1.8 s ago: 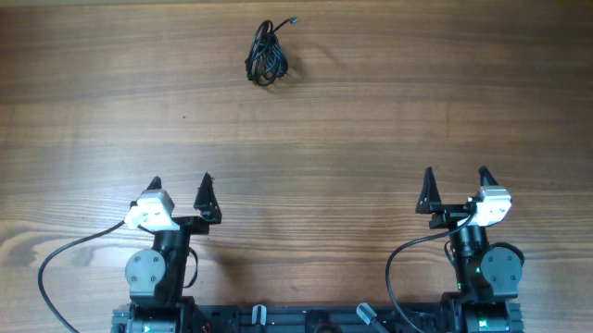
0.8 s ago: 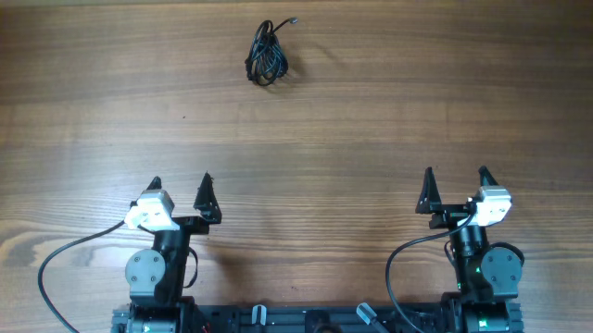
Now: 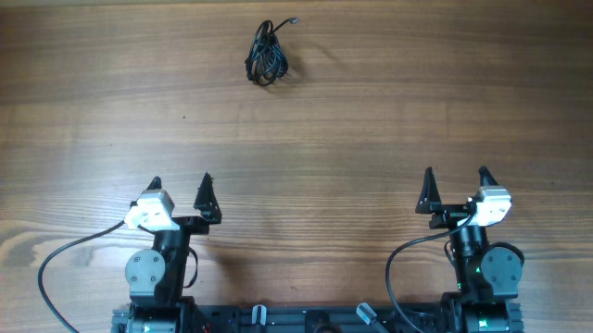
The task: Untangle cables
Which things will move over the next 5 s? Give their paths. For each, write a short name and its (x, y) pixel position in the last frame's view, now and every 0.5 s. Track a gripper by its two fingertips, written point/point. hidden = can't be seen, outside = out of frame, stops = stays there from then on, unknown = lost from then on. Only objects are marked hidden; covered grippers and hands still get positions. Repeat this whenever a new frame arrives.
robot's left gripper: (159, 178)/(205, 175) (159, 178)/(205, 175) (159, 178)/(205, 175) (159, 178)/(205, 175) (159, 178)/(205, 175) (159, 178)/(205, 175) (159, 178)/(205, 175) (159, 178)/(205, 175) (159, 178)/(205, 175) (144, 165)/(195, 165) (133, 172)/(187, 167)

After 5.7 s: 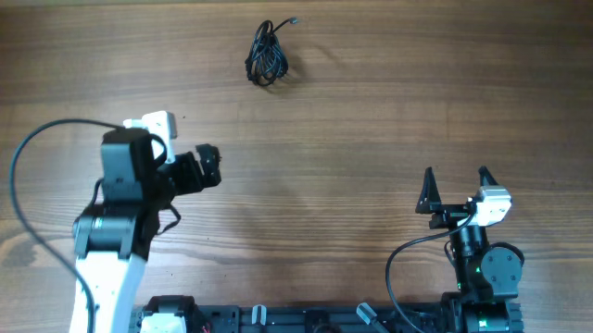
robot's left gripper: (171, 159)/(217, 152) (212, 138)/(212, 138) (169, 76)/(200, 65) (181, 89)/(216, 76) (180, 81)/(216, 68) (177, 81)/(215, 67) (177, 82)/(214, 68) (175, 83)/(216, 68) (172, 66)/(214, 51) (183, 81)/(223, 67) (192, 79)/(232, 66)

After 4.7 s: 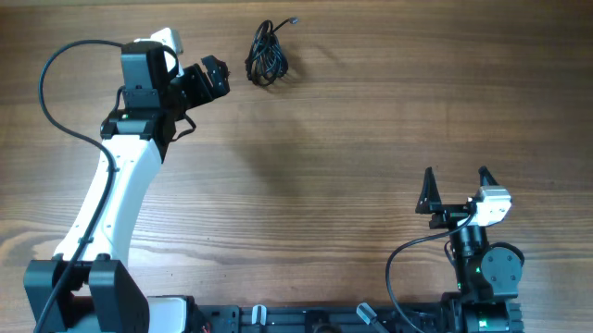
coiled black cable bundle: (267, 56) (267, 56) (267, 56) (267, 56) (267, 56) (272, 58) (278, 59) (284, 61) (285, 62) stops
robot's left gripper: (185, 82)/(225, 68) (195, 76)/(235, 64) (198, 76)/(237, 64) (210, 79)/(248, 69) (223, 6)/(260, 4) (243, 33)/(272, 33) (293, 69)/(301, 69) (296, 83)/(306, 83) (246, 51)/(288, 46) (255, 70)/(292, 65) (273, 124)/(308, 118)

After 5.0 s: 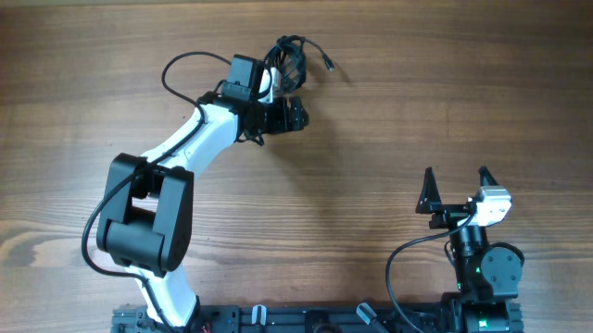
coiled black cable bundle: (289, 63) (308, 63) (308, 63) (307, 66) (305, 73) (299, 84) (281, 115) (270, 140) stops
robot's left gripper: (273, 124)/(308, 118) (254, 78)/(298, 76) (274, 52)/(296, 51) (275, 68)/(304, 63) (285, 72)/(285, 72) (277, 90)/(277, 90) (257, 120)/(257, 120) (235, 121)/(278, 113) (239, 78)/(282, 69) (258, 102)/(292, 96) (253, 115)/(291, 109)

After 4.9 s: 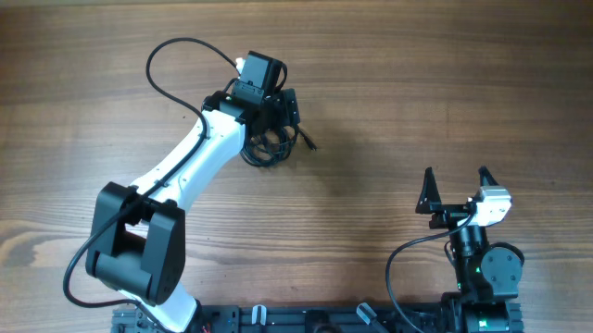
coiled black cable bundle: (270, 140) (270, 140) (270, 140) (270, 140) (270, 140) (270, 140) (270, 140) (270, 143) (278, 138) (284, 133) (282, 131)
robot's left gripper: (254, 113)/(292, 107) (253, 115)/(292, 109) (252, 114)/(293, 108) (252, 114)/(293, 108) (252, 114)/(294, 108) (252, 114)/(294, 107) (266, 105)/(274, 104) (254, 149)/(256, 148) (259, 141)/(259, 141) (266, 139)/(266, 139) (263, 130)/(263, 130)
robot's right gripper: (429, 170)/(480, 169) (429, 170)/(480, 169) (429, 170)/(480, 169) (429, 170)/(480, 168) (429, 170)/(480, 169) (429, 170)/(480, 169) (429, 170)/(480, 168) (429, 170)/(480, 169) (429, 170)/(480, 169) (429, 170)/(479, 168) (402, 182)/(440, 167)

